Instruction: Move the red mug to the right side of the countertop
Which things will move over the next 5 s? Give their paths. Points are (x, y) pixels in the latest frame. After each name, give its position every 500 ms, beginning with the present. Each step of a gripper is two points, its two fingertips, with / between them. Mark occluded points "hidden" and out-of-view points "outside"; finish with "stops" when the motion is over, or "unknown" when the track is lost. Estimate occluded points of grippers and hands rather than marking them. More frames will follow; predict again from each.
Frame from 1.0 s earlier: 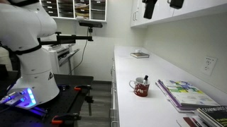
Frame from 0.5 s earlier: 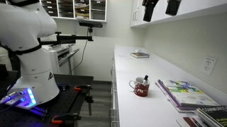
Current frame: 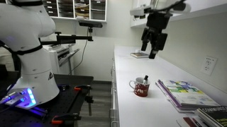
red mug: (141, 87) (141, 87) (141, 87) (141, 87) (141, 87) (143, 88) (146, 92) (145, 107) (143, 112) (144, 113) (144, 113)
marker with black cap: (144, 84) (144, 84) (144, 84) (143, 84) (144, 85) (146, 86) (148, 90) (148, 105) (147, 110) (148, 110) (150, 110)
gripper: (152, 58)/(144, 51) (146, 80)/(140, 70) (147, 81)/(141, 71) (145, 90)/(141, 80) (145, 92)/(143, 85) (145, 91)/(144, 89) (149, 97)/(149, 96) (143, 113)/(144, 112) (136, 115)/(138, 114) (137, 119)/(138, 117) (136, 118)/(146, 112)

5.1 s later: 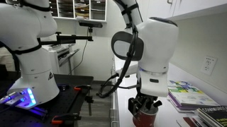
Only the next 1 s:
gripper: (136, 117)/(147, 109) (132, 108)/(146, 98) (134, 96)/(147, 87)

